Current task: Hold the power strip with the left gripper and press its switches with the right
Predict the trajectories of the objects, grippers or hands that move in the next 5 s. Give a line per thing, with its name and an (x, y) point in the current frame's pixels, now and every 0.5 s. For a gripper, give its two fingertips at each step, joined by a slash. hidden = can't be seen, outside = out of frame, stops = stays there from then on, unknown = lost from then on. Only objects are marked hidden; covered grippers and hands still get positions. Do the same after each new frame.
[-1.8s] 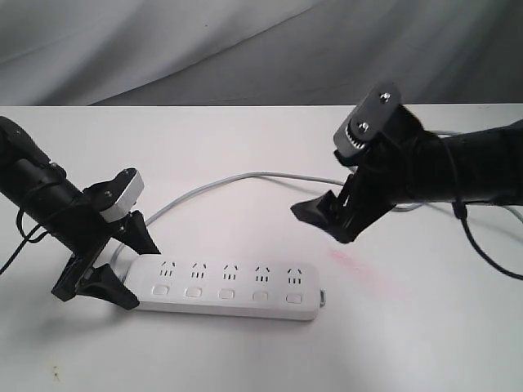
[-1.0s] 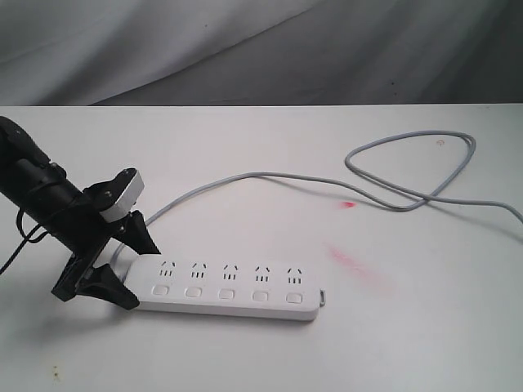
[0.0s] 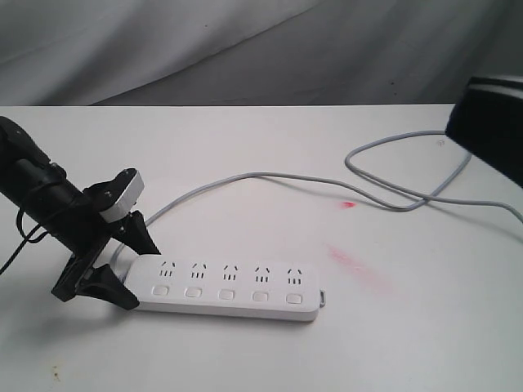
robot's right gripper: (443, 106)/(444, 104) (448, 100)/(448, 100) outside outside outside outside outside outside outside outside outside

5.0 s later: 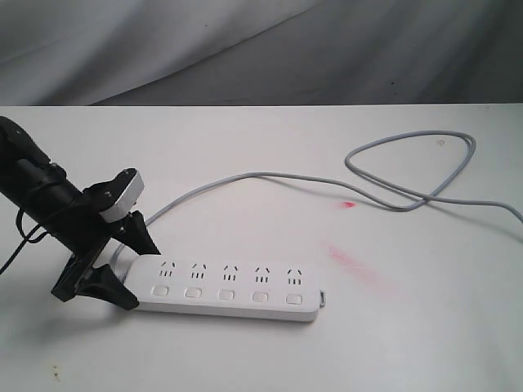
robot's left gripper: (155, 259)/(138, 303) (155, 259)/(138, 303) (155, 261)/(136, 306) (135, 154)/(118, 229) outside/(85, 92) outside/(29, 40) outside outside stops

